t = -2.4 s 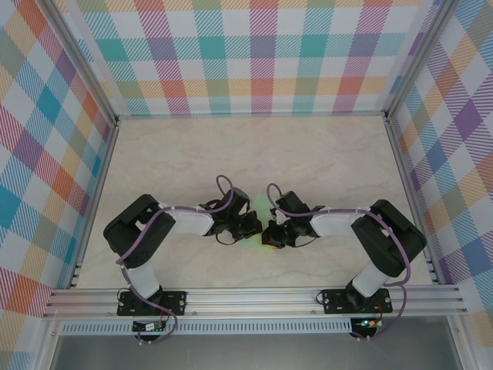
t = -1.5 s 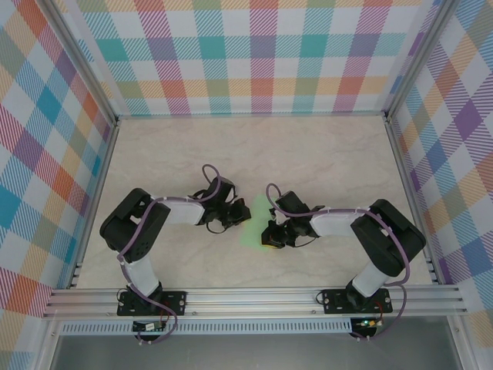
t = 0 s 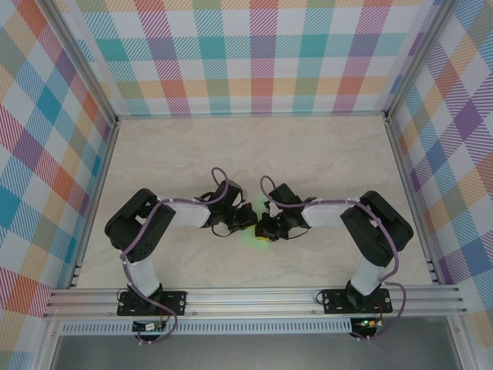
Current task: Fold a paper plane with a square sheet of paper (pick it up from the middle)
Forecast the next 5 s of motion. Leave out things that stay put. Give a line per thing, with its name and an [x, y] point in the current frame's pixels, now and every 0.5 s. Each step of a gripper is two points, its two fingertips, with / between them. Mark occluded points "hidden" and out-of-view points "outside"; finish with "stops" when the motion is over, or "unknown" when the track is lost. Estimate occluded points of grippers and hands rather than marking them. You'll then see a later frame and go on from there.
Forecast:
light green paper sheet: [261, 222] [261, 222] [261, 222] [260, 223] [259, 223] [258, 224] [258, 224] [258, 223] [257, 223] [257, 222] [278, 200]
robot's left gripper: [257, 223]/[257, 223] [257, 223]/[257, 223] [257, 223]/[257, 223] [254, 225]/[254, 225] [254, 226]/[254, 226] [253, 226]/[253, 226] [253, 226]/[253, 226] [253, 226]/[253, 226] [252, 224]/[252, 224] [242, 214]/[242, 214] [209, 214]/[213, 211]
robot's right gripper: [256, 237]/[257, 238] [264, 250]/[267, 251] [273, 247]/[279, 249] [273, 240]/[281, 244] [269, 233]/[278, 238] [266, 233]/[274, 238] [264, 232]/[271, 236] [262, 230]/[268, 235] [260, 230]/[265, 233] [263, 230]/[264, 231] [289, 208]/[290, 208]

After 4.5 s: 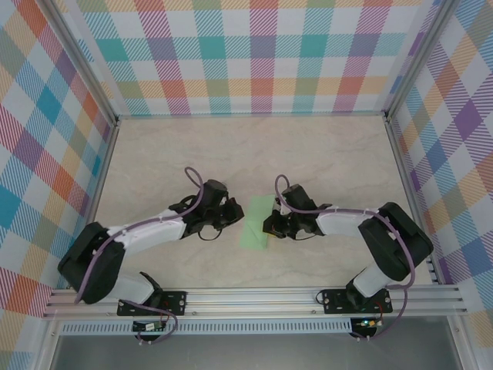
light green paper sheet: [257, 222] [278, 200] [284, 215] [277, 217] [269, 218] [263, 220] stops
robot's left gripper: [242, 215]/[243, 215] [209, 213]/[213, 211] [195, 218]/[200, 215] [197, 221]/[202, 217] [216, 221]/[221, 218] [230, 216]/[234, 213] [250, 210]/[253, 208] [255, 211]/[257, 210] [253, 215]/[254, 215] stops
robot's right gripper: [262, 230]/[264, 231] [288, 208]/[289, 208] [283, 218]/[285, 217] [249, 227]/[260, 227] [258, 235]/[262, 236] [255, 235]/[259, 237] [268, 224]/[274, 227] [279, 237]/[287, 241] [275, 240]/[283, 244] stops

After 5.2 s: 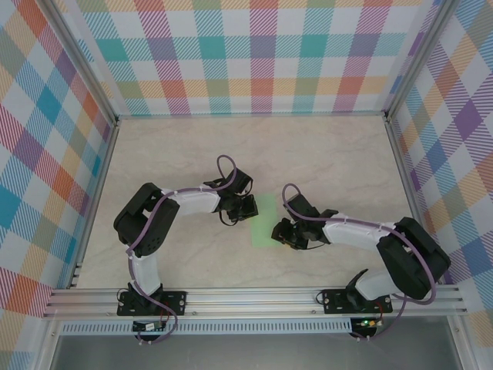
robot's left gripper: [254, 216]/[255, 215] [254, 216]/[256, 215] [254, 216]/[256, 215] [254, 216]/[256, 215] [254, 216]/[256, 215] [254, 216]/[256, 216] [254, 216]/[256, 216] [254, 216]/[256, 216] [254, 217]/[255, 216] [252, 217]/[255, 217] [241, 217]/[251, 216]
robot's right gripper: [274, 238]/[282, 242] [269, 235]/[277, 239] [269, 232]/[278, 236] [272, 238]/[282, 242] [270, 237]/[280, 241] [261, 228]/[272, 233] [262, 220]/[272, 225] [265, 224]/[272, 226] stops

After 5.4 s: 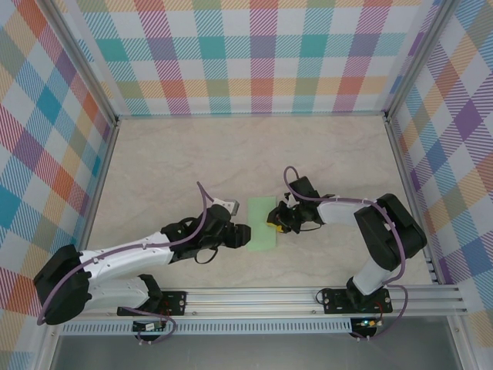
robot's left gripper: [237, 230]/[249, 232] [247, 242]/[260, 249] [263, 246]/[276, 258] [262, 243]/[267, 248] [259, 242]/[259, 242] [264, 242]/[274, 251] [266, 240]/[266, 240] [264, 239]/[264, 239] [260, 235]/[260, 235] stops
robot's right gripper: [267, 223]/[271, 226] [266, 221]/[269, 223] [266, 222]/[269, 224] [266, 222]/[269, 224] [266, 223]/[269, 225] [266, 223]/[269, 225] [267, 223]/[270, 225] [271, 220]/[278, 224] [276, 218]/[283, 222] [268, 211]/[271, 213] [268, 212]/[270, 213]

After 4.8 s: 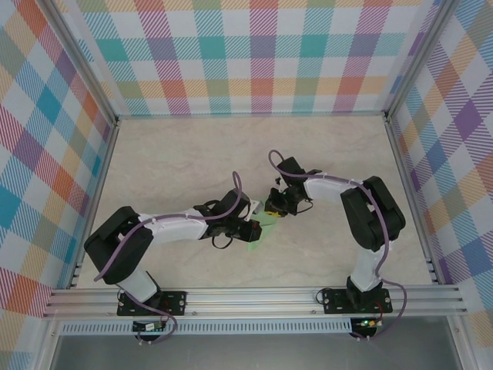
robot's right gripper: [267, 211]/[270, 213] [268, 212]/[271, 213] [268, 212]/[271, 213] [268, 213]/[271, 213] [267, 213]/[270, 213] [267, 213]/[270, 214] [267, 213]/[270, 214] [267, 213]/[270, 214] [267, 203]/[275, 205] [272, 240]/[272, 240] [252, 245]/[252, 245]

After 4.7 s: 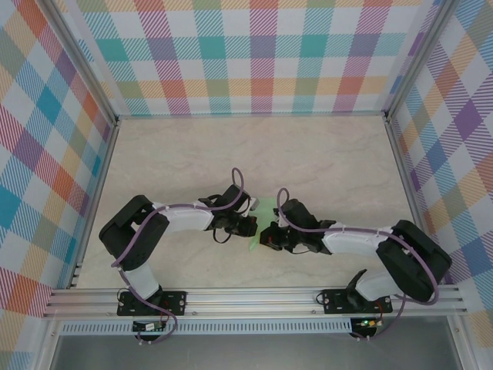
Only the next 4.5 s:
robot's right gripper: [259, 241]/[259, 241] [250, 244]/[250, 244] [249, 246]/[249, 246] [250, 246]/[250, 246] [254, 240]/[254, 240] [257, 242]/[257, 242] [263, 232]/[263, 232] [261, 231]/[261, 231] [262, 233]/[262, 233] [268, 224]/[268, 224]

